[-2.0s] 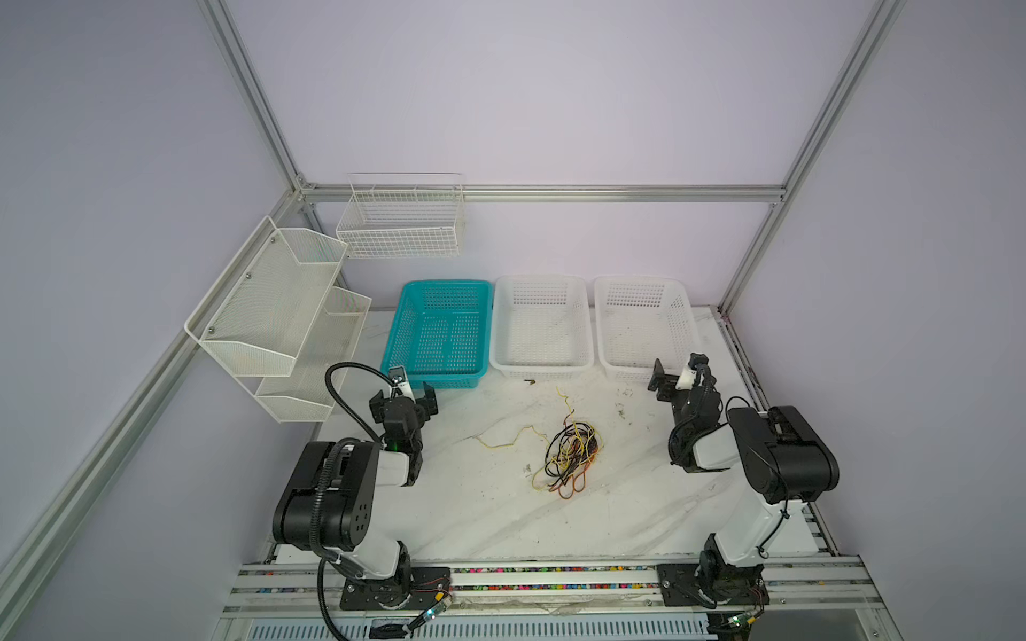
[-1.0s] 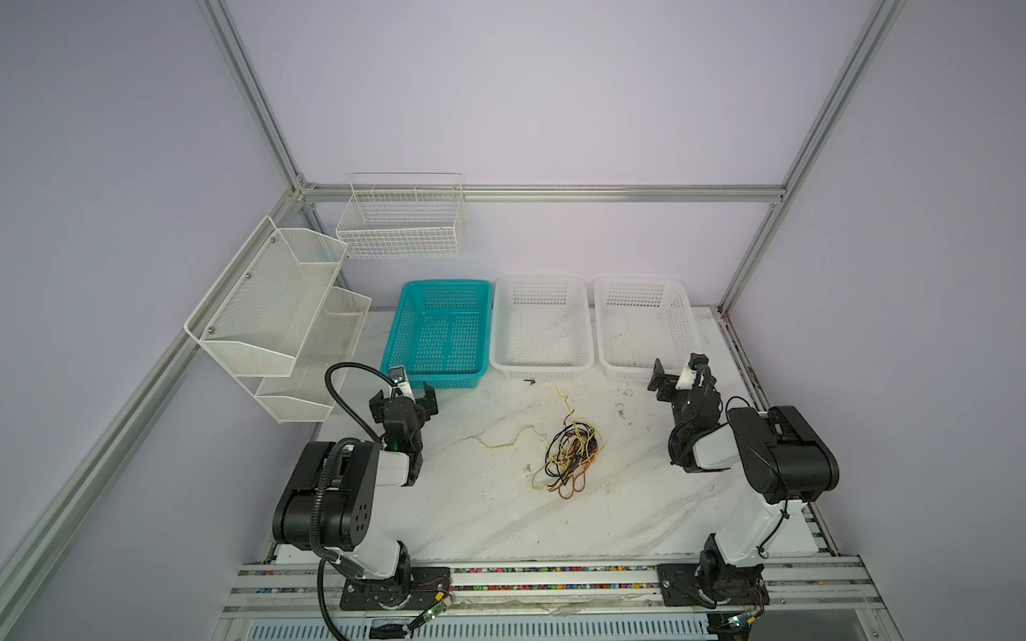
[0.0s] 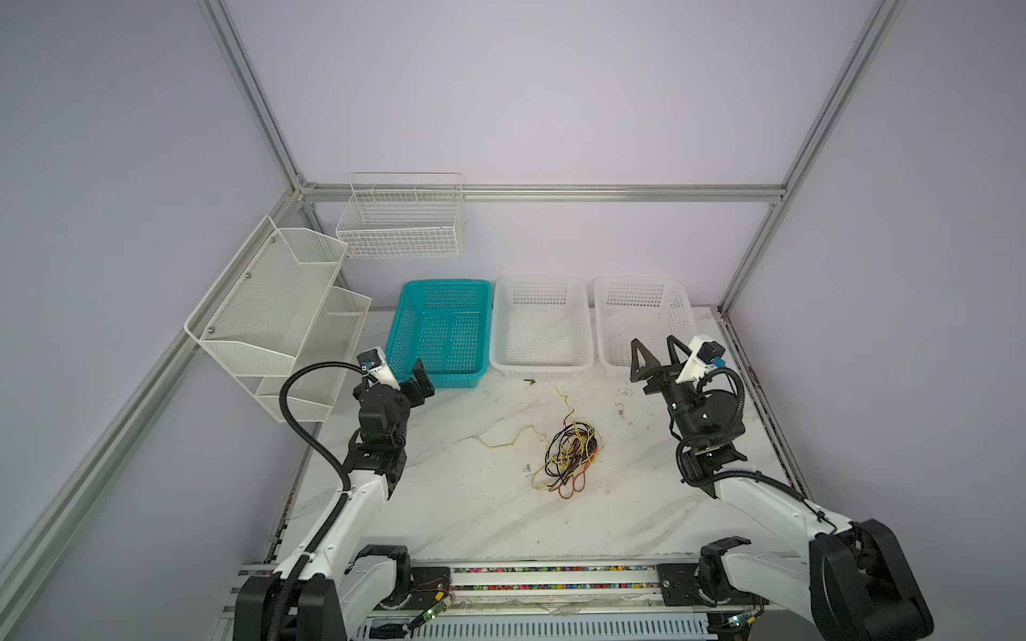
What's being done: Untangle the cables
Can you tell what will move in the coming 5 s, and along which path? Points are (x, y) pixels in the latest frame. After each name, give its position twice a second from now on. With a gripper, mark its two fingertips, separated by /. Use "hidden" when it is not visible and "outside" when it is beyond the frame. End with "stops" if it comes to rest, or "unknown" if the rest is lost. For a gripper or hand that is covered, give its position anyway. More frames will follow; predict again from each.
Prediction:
yellow cable: (572, 433) (572, 433) (572, 433) (562, 440) (541, 453) (531, 456) (529, 459) (526, 461) (525, 462) (531, 457) (563, 433)
yellow cable: (537, 444) (537, 444) (537, 444) (531, 445) (518, 446) (508, 445) (503, 445) (498, 445) (494, 444) stops
yellow cable: (566, 466) (566, 466) (566, 466) (556, 471) (535, 480) (524, 483) (521, 486) stops
black cable: (571, 450) (571, 450) (571, 450) (561, 458) (540, 470) (529, 471) (525, 471) (520, 471) (518, 471) (520, 470) (529, 463)
black cable bundle: (569, 452) (569, 452) (569, 452) (559, 460) (536, 472) (524, 473) (520, 473) (516, 473) (513, 473) (514, 471) (517, 463)
red cable bundle: (572, 468) (572, 468) (572, 468) (565, 473) (547, 481) (536, 481) stops
robot's left gripper: (378, 374)/(419, 361) (423, 382)/(451, 367) (471, 421)/(501, 412) (496, 459)/(529, 453) (511, 469)/(540, 464) (525, 467)/(536, 465) (531, 465)/(532, 465) (517, 473)/(518, 473) stops
robot's right gripper: (635, 342)/(668, 338) (602, 383)/(627, 389) (580, 436)/(599, 439) (571, 444)/(579, 445) (541, 462)/(543, 461) (539, 451)/(540, 451) (544, 452)/(547, 450) (537, 443)/(549, 438) (540, 446)/(553, 444) (550, 442)/(551, 442) (587, 414)/(588, 414)

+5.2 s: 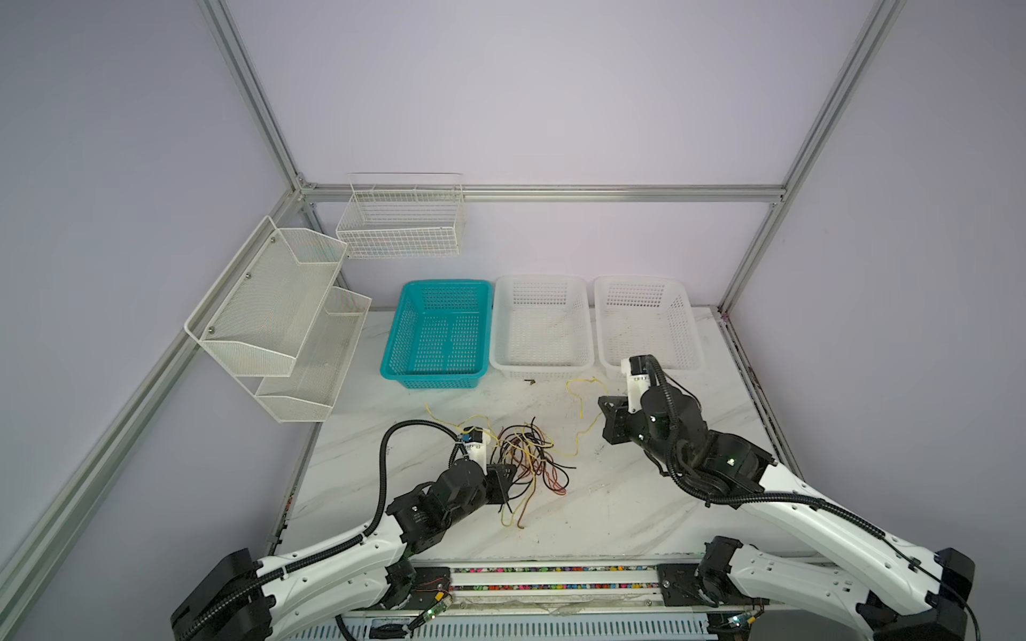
yellow cable: (575, 423) (611, 401) (584, 409) (560, 429) (582, 432) (617, 394) (628, 353) (624, 320) (612, 304) (589, 307) (570, 318)
yellow cable: (486, 442) (486, 447) (481, 446) (467, 444) (452, 439) (457, 431) (476, 420) (494, 409) (500, 400) stops
yellow cable: (516, 486) (510, 486) (507, 485) (499, 481) (491, 476) (492, 476) (496, 474) (502, 466) (504, 458) stops
black cable: (532, 460) (543, 449) (533, 459) (511, 469) (492, 458) (500, 453) (507, 465) (510, 468) (511, 460) stops
black cable bundle: (518, 460) (513, 463) (509, 465) (498, 463) (487, 454) (496, 452) stops
red cable bundle: (535, 473) (527, 462) (521, 466) (507, 470) (494, 473) (497, 479) stops
robot's left gripper: (512, 470)/(513, 470) (508, 473)/(510, 473) (506, 476)/(508, 476) (509, 467)/(511, 467) (494, 463)/(495, 463) (498, 452)/(500, 452) (497, 470)/(499, 470) (509, 454)/(511, 455) (504, 446)/(506, 447) stops
robot's right gripper: (602, 398)/(604, 398) (645, 372)/(646, 372) (598, 400)/(599, 400) (582, 420)/(583, 419) (616, 415)/(617, 416) (652, 389)/(654, 389) (666, 337)/(668, 337) (654, 309)/(655, 310) (642, 297)/(643, 297) (626, 289)/(628, 290) (580, 302)/(581, 302)

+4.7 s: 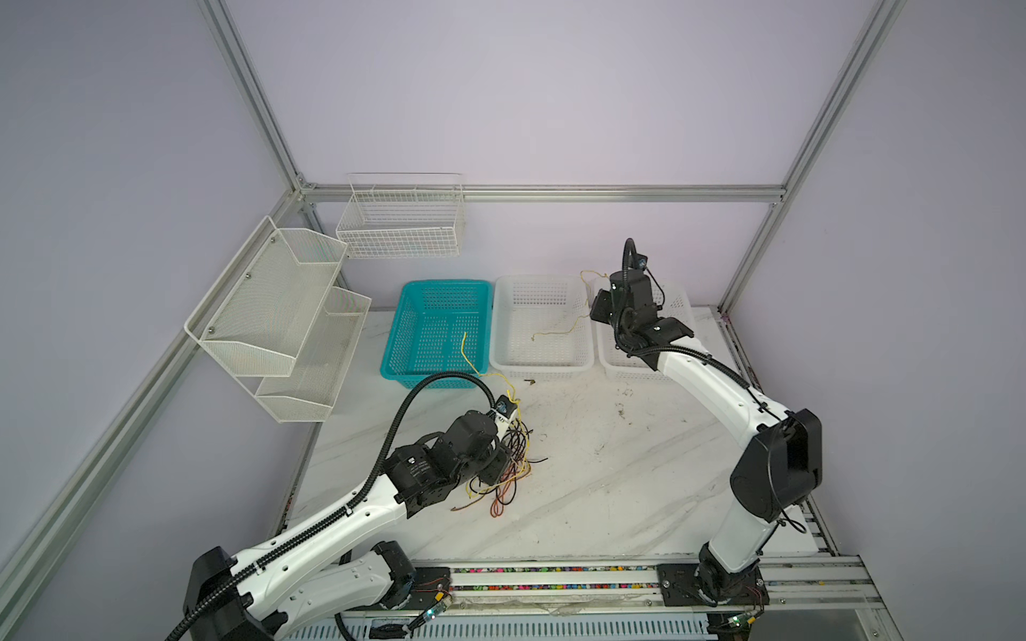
yellow cable: (577, 309) (565, 323) (553, 337) (544, 341) stops
yellow cable: (497, 396) (497, 396) (497, 396) (498, 397) (500, 401) (500, 405) (494, 403) (508, 410) (527, 407) (540, 394) (535, 397)
yellow cable: (503, 455) (503, 455) (503, 455) (503, 455) (504, 457) (506, 460) (509, 452) (520, 442) (524, 432) (521, 420) (520, 422)
black cable: (511, 455) (511, 455) (511, 455) (512, 457) (514, 462) (515, 466) (517, 457) (527, 456) (533, 452) (535, 441) (535, 441)
black cable bundle: (503, 455) (503, 455) (503, 455) (504, 456) (506, 459) (507, 462) (509, 454) (516, 455) (520, 460) stops
robot's left gripper: (501, 442)/(503, 443) (501, 442)/(502, 443) (501, 442)/(502, 443) (502, 444)/(503, 445) (507, 450)/(508, 451) (512, 455)/(513, 456) (515, 440)/(516, 440) (503, 432)/(520, 437) (479, 432)/(514, 439) (500, 455)/(533, 460) (517, 458)/(544, 467)
robot's right gripper: (607, 296)/(608, 296) (569, 311)/(570, 311) (553, 321)/(570, 321) (545, 317)/(567, 317) (551, 401)/(565, 395) (540, 448)/(548, 441) (532, 452)/(537, 449) (546, 433)/(546, 433) (568, 411)/(568, 410) (575, 389)/(576, 389) (563, 399)/(563, 398)

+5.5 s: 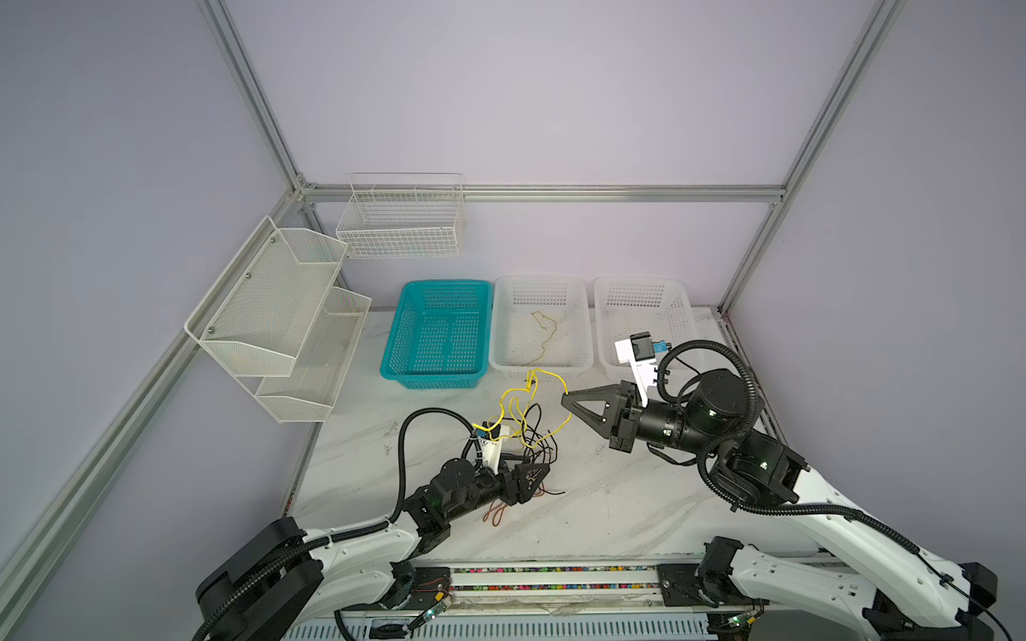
yellow cable: (531, 399) (555, 369) (628, 322) (631, 311) (567, 334) (555, 325) (553, 334) stops
yellow cable: (519, 425) (537, 403) (573, 367) (573, 363) (538, 386) (529, 393) stops
black cable: (535, 442) (545, 431) (568, 422) (573, 429) (557, 445) (553, 449) stops
black cable bundle: (526, 463) (529, 461) (523, 455) (514, 451) (508, 449) stops
robot's left gripper: (529, 459)/(548, 467) (539, 467)/(540, 468) (519, 469)/(520, 469) (499, 464)/(500, 464) stops
robot's right gripper: (563, 400)/(563, 399) (583, 388)/(583, 388) (661, 341)/(662, 341) (696, 330)/(697, 330) (600, 355)/(601, 355) (577, 322)/(578, 322) (563, 320)/(564, 321) (561, 317)/(571, 319) (550, 352)/(567, 353) (540, 400)/(559, 396) (544, 400)/(547, 400)

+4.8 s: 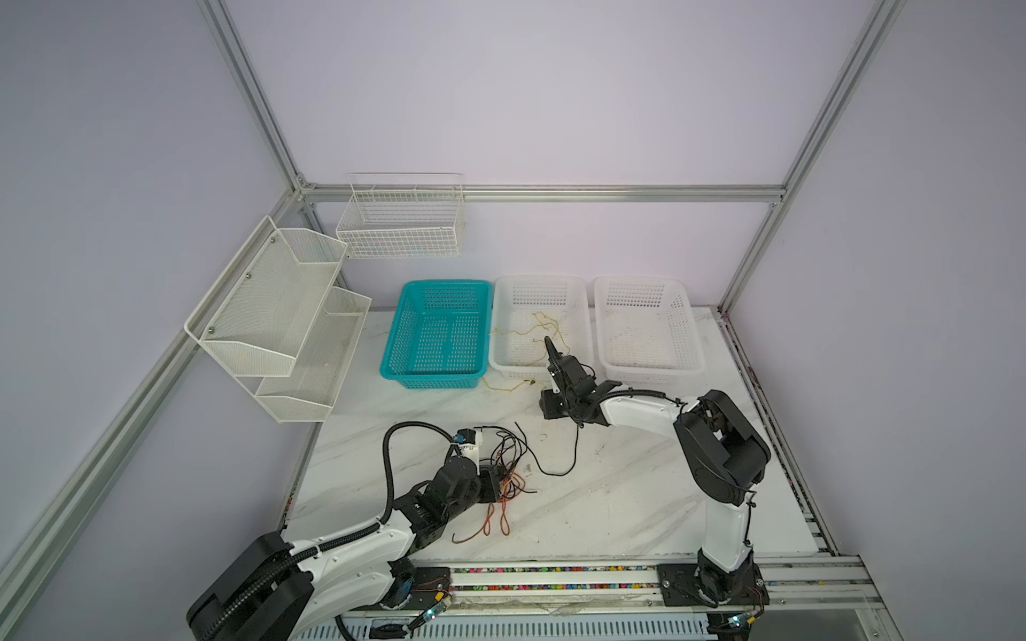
yellow cable: (529, 393) (531, 388) (547, 355) (626, 298) (630, 316) (633, 338) (633, 348) stops
robot's right gripper: (541, 403)/(555, 401) (543, 399)/(544, 398) (575, 374)/(576, 374) (641, 326)/(642, 326) (659, 331)/(659, 331) (649, 327)/(660, 336) (608, 330)/(627, 337) (554, 422)/(573, 418) (577, 374)/(600, 376) (626, 329)/(645, 342) (630, 338)/(633, 340)

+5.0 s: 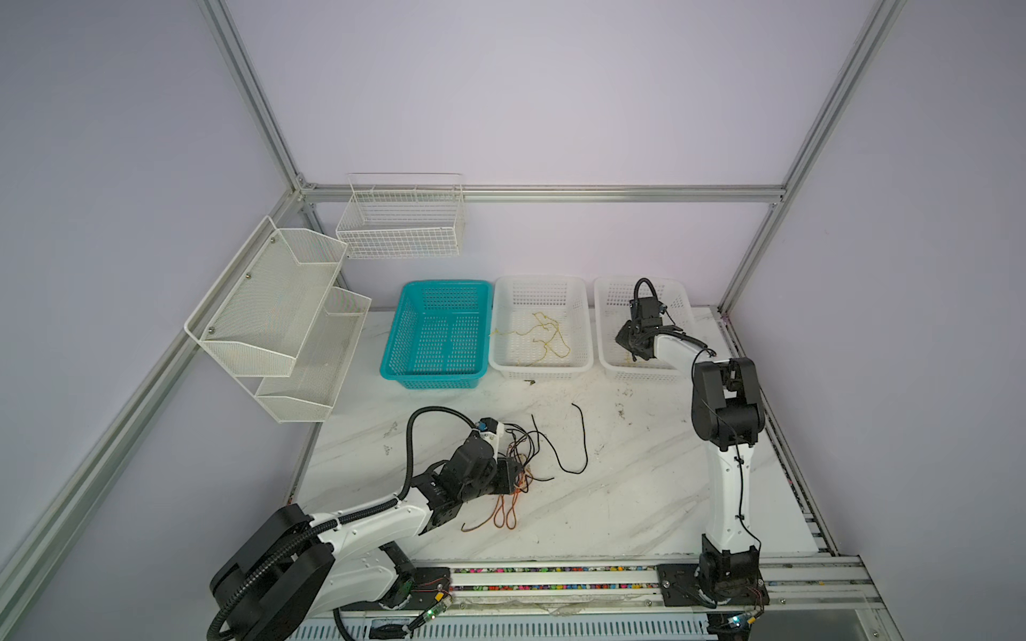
yellow cable: (632, 349) (625, 279) (540, 333) (538, 337) stops
black cable: (563, 444) (563, 444) (566, 444) (566, 444) (566, 444) (555, 423) (559, 358) (615, 308) (681, 308) (648, 314) (625, 317)
robot's right gripper: (630, 338)/(633, 340) (623, 295)/(624, 295) (536, 320)/(545, 321) (544, 345)/(565, 344) (550, 452)/(570, 442) (542, 438)/(542, 437) (566, 346)/(567, 345) (642, 267)/(643, 267) (670, 277)/(671, 278) (640, 297)/(641, 298) (619, 289)/(620, 289)

